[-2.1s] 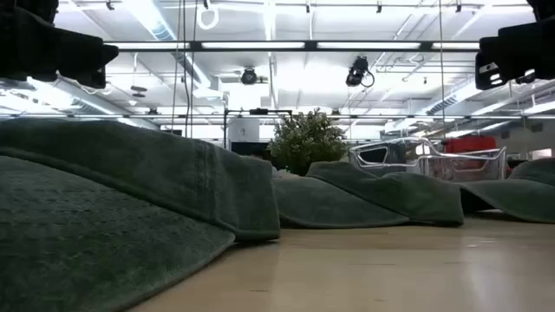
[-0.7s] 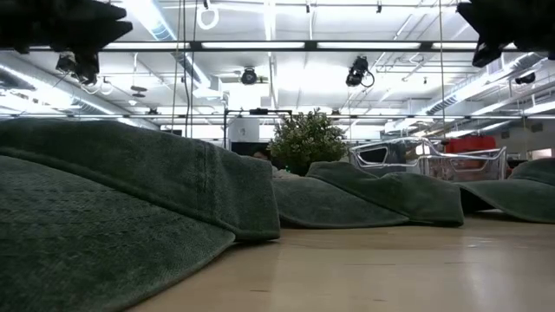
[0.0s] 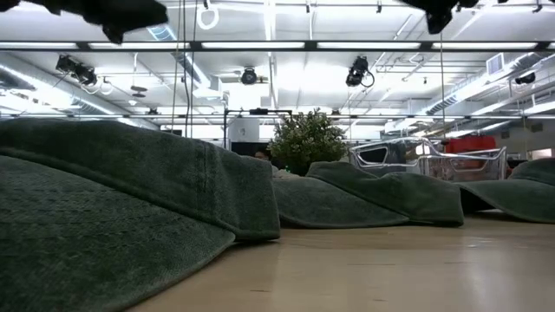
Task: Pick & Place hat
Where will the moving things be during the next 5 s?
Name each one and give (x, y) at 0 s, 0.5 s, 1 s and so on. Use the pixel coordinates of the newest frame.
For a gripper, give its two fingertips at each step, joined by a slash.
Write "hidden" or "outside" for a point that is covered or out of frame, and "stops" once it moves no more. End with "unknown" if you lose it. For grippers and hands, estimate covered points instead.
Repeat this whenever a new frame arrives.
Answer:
green visor hat: (364, 198) (364, 198) (364, 198) (364, 198) (364, 198) (366, 196) (369, 159) (396, 83) (428, 133) (425, 169) (425, 171)
robot's left gripper: (171, 24)/(169, 16) (185, 57)/(181, 49) (194, 78)/(188, 66) (193, 78)/(188, 67) (193, 78)/(188, 68) (193, 79)/(187, 69) (192, 81)/(186, 71) stops
robot's right gripper: outside outside/(354, 17) (354, 126)/(350, 133) (333, 184)/(341, 188) (323, 137)/(328, 147) (332, 179)/(337, 186) (333, 120)/(333, 120) (388, 71)/(388, 71) (417, 128)/(417, 128) (416, 156)/(416, 155) (408, 146)/(408, 139)

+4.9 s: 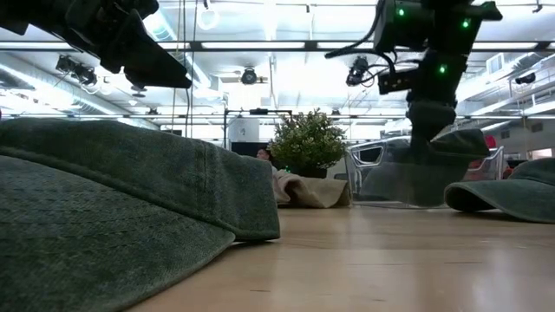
green visor hat: (522, 193) (522, 193) (522, 193) (522, 193) (522, 193) (522, 193) (518, 196) (520, 198) (517, 176) (436, 88) (420, 95)
robot's left gripper: (191, 83)/(185, 73) (191, 83)/(186, 73) (190, 84)/(186, 72) (207, 59)/(204, 44) (232, 88)/(232, 77) (209, 85)/(196, 65) (207, 83)/(193, 65) (206, 84)/(193, 65) stops
robot's right gripper: (412, 154)/(413, 147) (387, 98)/(387, 95) (405, 60)/(395, 68) (432, 1)/(409, 31) (478, 47)/(446, 74) outside/(544, 115) outside outside (553, 162)/(553, 162) (434, 56)/(434, 56) (401, 65)/(401, 65)

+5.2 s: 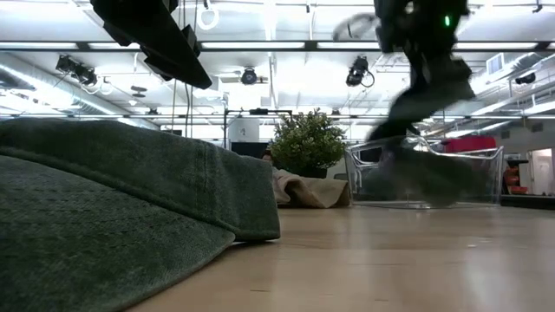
green visor hat: (422, 108) (423, 159) stops
green visor hat: (113, 208) (113, 208) (113, 208) (113, 208) (114, 208) (131, 202) (193, 173) (256, 144) (291, 146) (361, 74) (415, 97)
robot's left gripper: (208, 86)/(195, 69) (209, 87)/(198, 70) (215, 91)/(206, 75) (131, 70)/(89, 36) (46, 153)/outside (13, 147)/(4, 146) (214, 74)/(213, 74) (236, 101)/(235, 101) (255, 101)/(249, 100) (279, 21)/(278, 12) outside
robot's right gripper: (414, 89)/(414, 89) (416, 147)/(415, 146) (415, 135)/(411, 126) (353, 69)/(350, 74) (348, 49)/(340, 62) (327, 16)/(318, 39) (270, 54)/(256, 75) (284, 112)/(274, 126) (288, 132)/(288, 133) (349, 61)/(349, 61) (400, 97)/(400, 97)

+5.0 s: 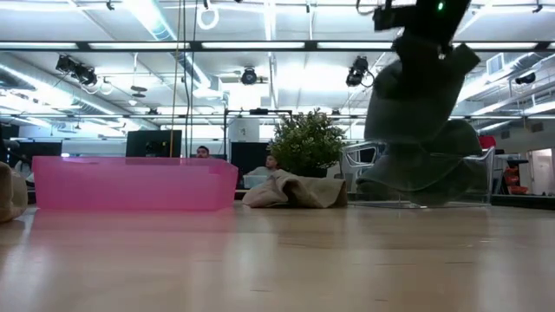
green visor hat: (415, 97) (413, 123) (416, 139) (420, 154) stops
tan cap: (297, 191) (297, 191) (297, 191) (297, 191) (297, 191) (297, 191) (297, 192) (297, 192) (281, 147) (249, 129) (212, 149)
robot's left gripper: outside outside (215, 17)/(218, 14) (217, 30)/(219, 27) (252, 84)/(256, 81) (273, 135)/(278, 134) (278, 169)/(285, 169) (278, 188)/(281, 189) (271, 140)/(271, 140) (204, 63)/(204, 63) (146, 114)/(147, 114)
robot's right gripper: (400, 97)/(400, 97) (393, 140)/(393, 140) (402, 161)/(405, 158) (396, 114)/(399, 112) (387, 75)/(387, 78) (381, 70)/(382, 74) (380, 69)/(381, 74) (380, 69)/(381, 74) (379, 69)/(380, 74) (377, 67)/(379, 73) (375, 66)/(378, 72)

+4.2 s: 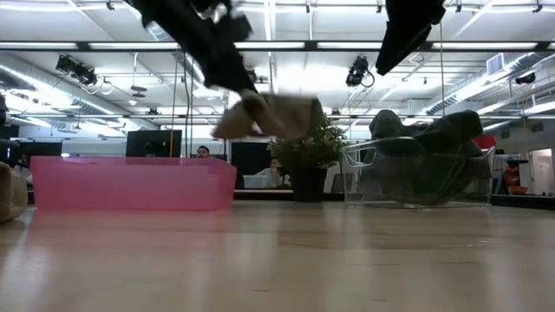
tan cap: (271, 117) (234, 137) (197, 157) (160, 178) stops
robot's left gripper: (256, 95)/(256, 95) (153, 83)/(153, 83) (164, 131)/(165, 131) (140, 165)/(141, 164) (150, 162)/(156, 158) (187, 88)/(191, 79) (54, 82)/(55, 69) outside outside outside outside
robot's right gripper: (379, 69)/(380, 73) (376, 67)/(378, 73) (375, 66)/(378, 72) (376, 67)/(377, 72) (381, 66)/(381, 73) (381, 66)/(381, 73) (381, 66)/(380, 73) (380, 66)/(380, 73) (382, 92)/(382, 96) (379, 89)/(379, 94) (358, 75)/(358, 81)

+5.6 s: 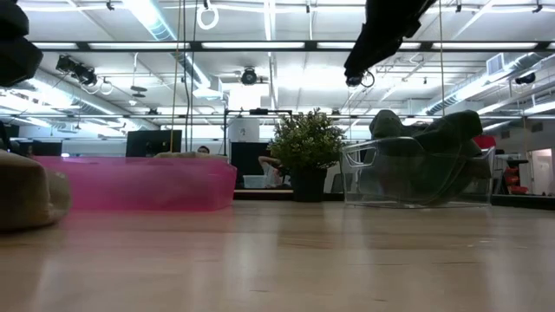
tan cap: (23, 192) (23, 193) (31, 175) (71, 142) (112, 109) (127, 130) (160, 156) stops
robot's left gripper: outside outside outside (85, 70)/(85, 70) (121, 76)/(122, 76) (146, 107)/(146, 107) (175, 143)/(175, 143) (156, 151)/(161, 155) (190, 93)/(198, 93) (190, 84)/(198, 81) (196, 75)/(204, 72)
robot's right gripper: (348, 69)/(347, 75) (347, 70)/(347, 76) (347, 70)/(347, 76) (347, 69)/(347, 76) (347, 70)/(347, 76) (347, 69)/(347, 76) (347, 69)/(347, 76) (351, 66)/(350, 74) (460, 36)/(445, 65) outside outside

